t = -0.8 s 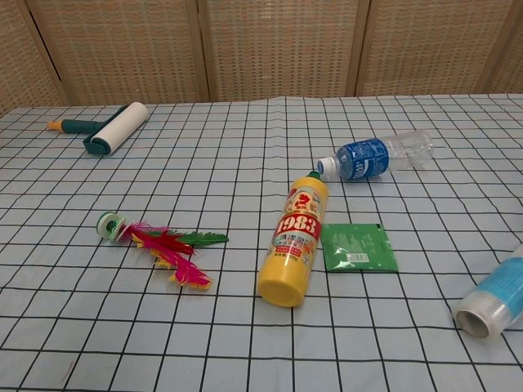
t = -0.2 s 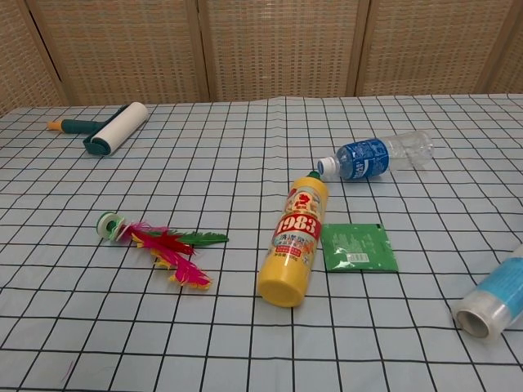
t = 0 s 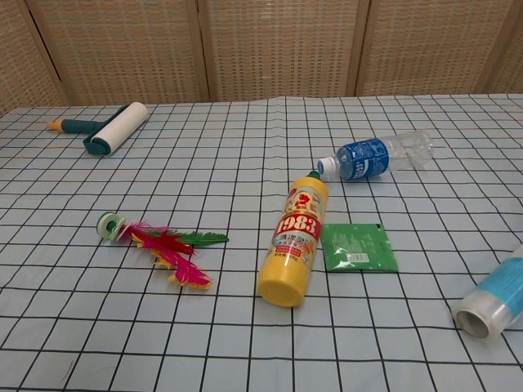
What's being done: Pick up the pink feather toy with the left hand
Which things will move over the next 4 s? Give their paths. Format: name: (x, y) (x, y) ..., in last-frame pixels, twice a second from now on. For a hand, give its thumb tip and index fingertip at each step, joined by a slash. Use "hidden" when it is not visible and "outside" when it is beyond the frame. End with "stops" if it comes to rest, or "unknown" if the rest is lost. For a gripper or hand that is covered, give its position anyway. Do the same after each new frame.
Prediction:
pink feather shuttlecock toy: (159, 246) (159, 246) (159, 246) (159, 246) (159, 246) (159, 246) (154, 242) (148, 195) (123, 186)
five-fingered robot hand: outside (0, 151)/(27, 113) (57, 188)/(83, 155) (126, 219)/(145, 199) (153, 233)/(166, 220) (164, 246)/(172, 234) (156, 238)/(157, 231) (141, 187)/(145, 180) (110, 180)/(111, 174)

